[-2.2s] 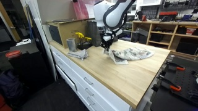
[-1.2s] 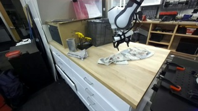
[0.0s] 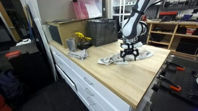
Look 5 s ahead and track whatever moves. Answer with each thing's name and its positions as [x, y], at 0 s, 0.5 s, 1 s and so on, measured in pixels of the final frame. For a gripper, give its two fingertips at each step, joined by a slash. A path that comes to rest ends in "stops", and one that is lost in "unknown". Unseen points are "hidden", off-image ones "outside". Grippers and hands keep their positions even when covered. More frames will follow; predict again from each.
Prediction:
snowman-patterned towel: [127, 56] [127, 56] [127, 56] [127, 57] [127, 57] [130, 59] [132, 61] [132, 63] stops
gripper: [135, 60]/[125, 61] [131, 63]/[125, 64] [128, 63]/[127, 63] [130, 61]/[130, 61] [138, 57]/[138, 58] [140, 58]/[139, 58] [140, 53]/[136, 56] [136, 44]/[128, 50] [127, 52]/[120, 56] [122, 59]/[119, 61] [117, 61]/[117, 61]

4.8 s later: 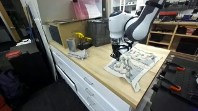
snowman-patterned towel: [133, 64] [133, 64] [133, 64] [133, 64] [132, 64] [131, 64] [129, 65] stops
gripper: [118, 60]/[117, 60] [115, 61]/[115, 61] [114, 62]/[114, 62] [113, 63]/[113, 63] [109, 65]/[109, 65] [105, 64]/[105, 64] [100, 63]/[100, 64] [96, 62]/[96, 62] [96, 53]/[96, 53] [106, 46]/[106, 46] [120, 45]/[119, 45]

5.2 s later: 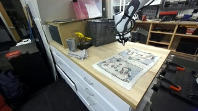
snowman-patterned towel: [128, 65] [128, 65] [128, 65] [128, 65] [128, 65] [126, 64] [125, 62] stops
gripper: [124, 45]/[123, 45] [133, 45]/[128, 45] [136, 46]/[128, 47] [135, 48]/[130, 49] [132, 49]/[132, 49] [129, 46]/[129, 46] [129, 41]/[129, 41] [131, 38]/[128, 39] [134, 39]/[131, 39] [141, 45]/[141, 45] [148, 51]/[147, 51]

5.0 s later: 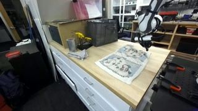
snowman-patterned towel: [125, 62] [125, 62] [125, 62] [125, 61] [125, 61] [126, 61] [127, 61] [129, 61] stops
gripper: [148, 51]/[147, 51] [149, 54]/[149, 54] [151, 54]/[151, 54] [152, 53]/[152, 53] [149, 49]/[149, 49] [150, 52]/[150, 52] [151, 52]/[151, 52] [157, 51]/[157, 51] [161, 49]/[161, 49] [154, 41]/[148, 41] [140, 38]/[130, 40]

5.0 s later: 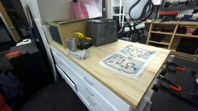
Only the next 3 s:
gripper: [140, 38]/[130, 40] [132, 36]/[123, 40] [130, 35]/[123, 40] [133, 30]/[129, 34] [131, 25]/[127, 28] [126, 16]/[120, 18] [126, 14]/[120, 16]

